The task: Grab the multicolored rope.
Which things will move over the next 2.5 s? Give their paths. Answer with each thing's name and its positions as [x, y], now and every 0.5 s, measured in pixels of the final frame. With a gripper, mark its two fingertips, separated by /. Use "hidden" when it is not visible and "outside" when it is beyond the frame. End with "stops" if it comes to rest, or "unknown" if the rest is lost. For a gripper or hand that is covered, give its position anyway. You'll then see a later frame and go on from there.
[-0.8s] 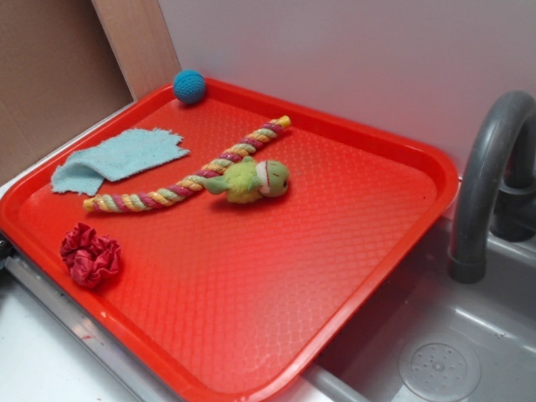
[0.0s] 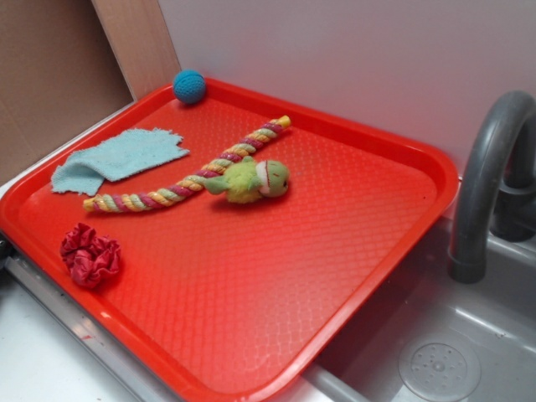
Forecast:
robot's right gripper: outside [54, 24]/[97, 30] [150, 65]/[193, 69] [189, 110]/[230, 117] [219, 132]/[258, 142] [227, 137]/[249, 143]

